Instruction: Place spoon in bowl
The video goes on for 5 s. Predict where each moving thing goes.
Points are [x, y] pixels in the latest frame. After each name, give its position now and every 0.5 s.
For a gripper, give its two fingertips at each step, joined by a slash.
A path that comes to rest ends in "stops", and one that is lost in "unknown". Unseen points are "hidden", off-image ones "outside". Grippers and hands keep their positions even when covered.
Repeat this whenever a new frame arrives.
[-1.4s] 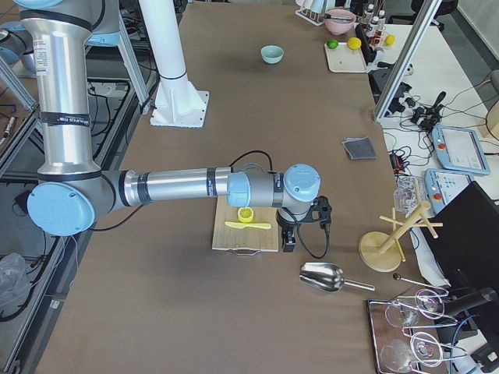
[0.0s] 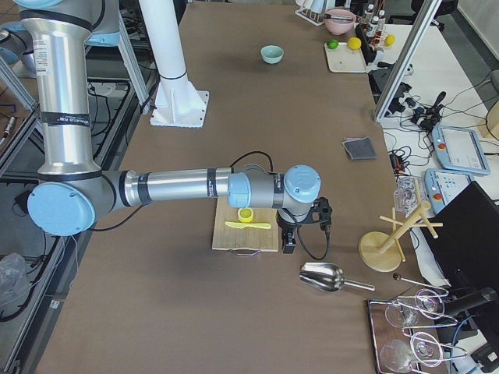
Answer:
metal muddler: [338, 17] [338, 17] [338, 17] [338, 17] [338, 17] [339, 17] [342, 13] [346, 10] stops
robot's left gripper: outside outside outside outside outside outside [295, 5]/[292, 11] [291, 28]/[290, 33] [287, 38]/[286, 42] [278, 45]/[276, 49] [272, 47]/[271, 50]
robot's right gripper: [283, 220]/[285, 247] [283, 220]/[285, 246] [283, 219]/[285, 246] [283, 219]/[285, 246] [285, 215]/[287, 242] [293, 207]/[298, 233] [295, 205]/[300, 230] [298, 196]/[301, 222] [296, 185]/[299, 209] [295, 182]/[297, 206] [295, 181]/[297, 205]

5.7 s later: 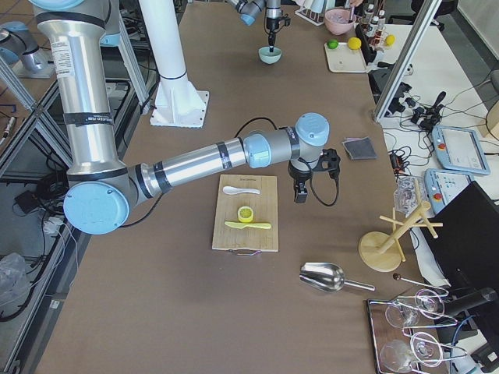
light green bowl: [270, 55] [275, 68] [280, 81] [278, 90] [275, 97] [273, 102] stops
metal muddler: [352, 10] [347, 11] [342, 12] stops
robot's left gripper: [271, 53]/[271, 53] [284, 57]/[284, 57] [279, 79]/[279, 79] [272, 92]/[271, 93] [270, 95]/[270, 96] [276, 81]/[276, 87] [285, 63]/[284, 69] [289, 58]/[288, 65] stops
robot's right gripper: [293, 173]/[297, 197] [291, 167]/[293, 190] [288, 163]/[291, 185] [285, 157]/[288, 179] [282, 152]/[284, 173] [278, 151]/[280, 172] [267, 160]/[268, 178] [257, 168]/[258, 186] [255, 175]/[256, 193] [253, 176]/[254, 194] [247, 179]/[248, 196]

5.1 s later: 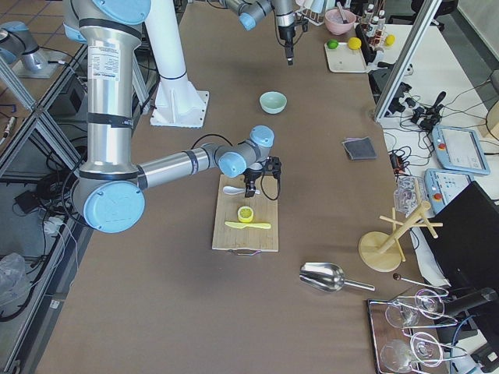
white spoon: [240, 190] [247, 178] [254, 167] [261, 155] [277, 127] [290, 101] [285, 98] [281, 100] [280, 101] [280, 101] hidden
robot's left gripper: [290, 58]/[288, 66] [290, 58]/[288, 66] [290, 58]/[288, 66] [296, 50]/[292, 58] [299, 29]/[295, 37] [298, 18]/[295, 26] [298, 18]/[296, 27] [299, 18]/[297, 26] [300, 18]/[298, 27] [299, 19]/[297, 27] [297, 14]/[296, 23]
robot's right gripper: [246, 180]/[247, 197] [244, 189]/[245, 195] [248, 182]/[248, 185] [265, 155]/[265, 158] [286, 122]/[287, 125] [295, 100]/[295, 102] [289, 96]/[290, 98] [281, 97]/[282, 100] [278, 94]/[279, 99] [291, 95]/[296, 108] [308, 131]/[315, 148]

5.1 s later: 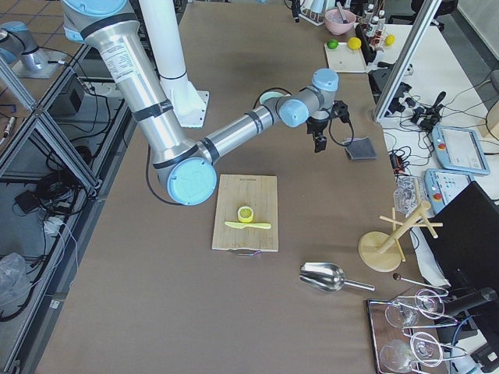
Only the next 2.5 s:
robot's left gripper: [297, 14]/[296, 22] [296, 13]/[295, 21] [296, 2]/[294, 10] outside/[285, 0] stops
robot's right gripper: [309, 137]/[317, 154] [309, 193]/[320, 214] [299, 231]/[310, 256] [295, 240]/[304, 266] [289, 225]/[294, 251] [284, 225]/[289, 252]

